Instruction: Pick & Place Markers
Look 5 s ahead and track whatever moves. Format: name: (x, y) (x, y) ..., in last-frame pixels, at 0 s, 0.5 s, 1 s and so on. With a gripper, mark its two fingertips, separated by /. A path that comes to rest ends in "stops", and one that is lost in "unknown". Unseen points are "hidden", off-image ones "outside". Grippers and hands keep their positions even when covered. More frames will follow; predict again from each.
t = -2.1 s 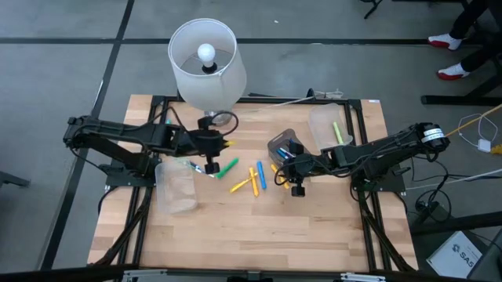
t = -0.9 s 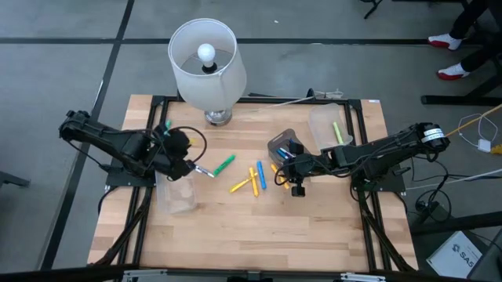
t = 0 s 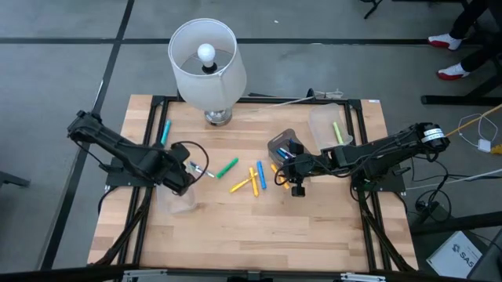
robot's left gripper: (180, 162)/(182, 164) (180, 167)/(181, 168) (183, 168)/(183, 170) (179, 179)/(178, 181) (183, 186)/(180, 188) (183, 183)/(180, 186) (186, 175)/(186, 178) (210, 165)/(211, 169) (226, 166)/(228, 174) (235, 168)/(238, 176) (244, 175)/(246, 183)

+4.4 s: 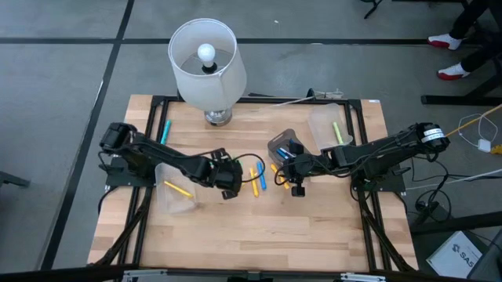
yellow marker: (244, 182) (244, 182) (244, 182) (243, 179) (239, 168) (234, 157) (229, 145) (221, 141) (218, 144) (218, 149) (218, 156)
robot's left gripper: (233, 166)/(236, 174) (244, 175)/(246, 182) (241, 181)/(243, 188) (241, 183)/(242, 186) (240, 181)/(240, 183) (233, 163)/(233, 165) (225, 145)/(226, 146) (220, 138)/(221, 140) (220, 141)/(221, 142) (221, 142)/(222, 144) (221, 149)/(222, 152)
robot's right gripper: (278, 175)/(278, 170) (278, 175)/(278, 170) (278, 175)/(278, 170) (278, 175)/(278, 170) (278, 175)/(278, 170) (278, 175)/(278, 170) (278, 175)/(278, 170) (278, 175)/(278, 170) (288, 172)/(287, 168) (309, 170)/(307, 165) (320, 170)/(318, 165)

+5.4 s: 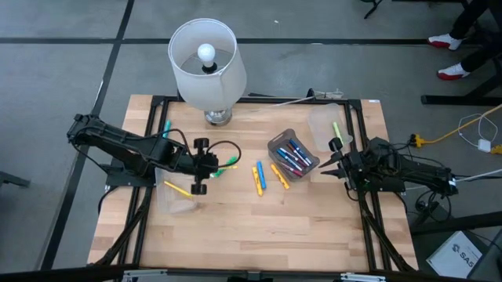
yellow marker: (223, 167) (210, 175) (200, 178) (190, 177) (173, 178) (166, 178) (171, 184) (179, 193) stops
robot's left gripper: (217, 167)/(216, 169) (206, 180)/(206, 182) (191, 177)/(191, 179) (189, 179)/(189, 181) (171, 179)/(171, 181) (163, 184)/(165, 186) (165, 178)/(168, 181) (165, 175)/(170, 180) (169, 170)/(173, 175) (197, 166)/(200, 171) (217, 154)/(219, 160)
robot's right gripper: (320, 172)/(319, 167) (319, 173)/(318, 168) (316, 163)/(315, 158) (314, 153)/(314, 149) stops

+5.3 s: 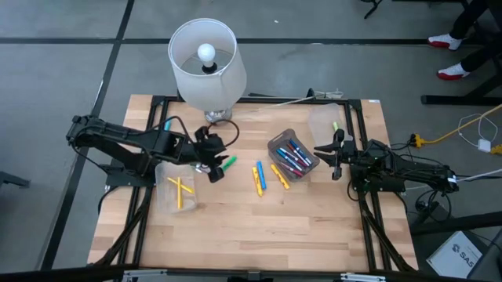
robot's left gripper: (226, 149)/(228, 155) (231, 144)/(233, 150) (235, 150)/(238, 155) (239, 156)/(241, 164) (214, 163)/(214, 172) (210, 164)/(208, 172) (204, 165)/(202, 172) (206, 169)/(204, 173) (206, 171)/(205, 172) (214, 169)/(214, 170) (243, 169)/(243, 170)

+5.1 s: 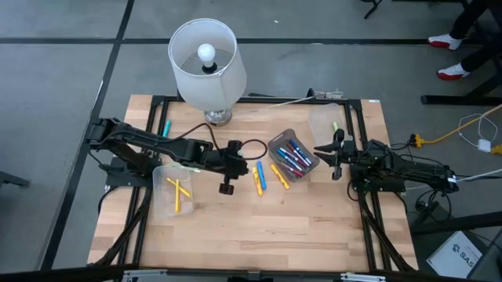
white marker with blue tip: hidden (264, 161) (277, 154) (281, 146) (285, 142) (293, 142) (292, 148) hidden hidden hidden (291, 159)
robot's left gripper: (248, 170)/(248, 171) (268, 158)/(268, 160) (281, 152)/(281, 154) (284, 144)/(284, 145) (288, 141)/(288, 142) (294, 141)/(294, 143) (294, 147)/(293, 148) (290, 152)/(290, 154) (292, 149)/(291, 151) stops

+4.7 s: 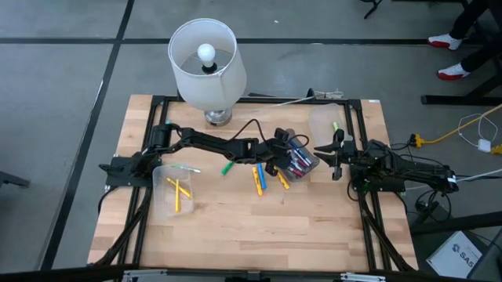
robot's left gripper: (292, 148)/(291, 151) (287, 151)/(286, 155) (285, 156)/(284, 160) (267, 156)/(266, 161) (232, 157)/(232, 161) (211, 165)/(211, 169) (196, 168)/(196, 172) (191, 168)/(191, 172) (195, 170)/(195, 174) (200, 168)/(199, 169) (210, 168)/(210, 168)

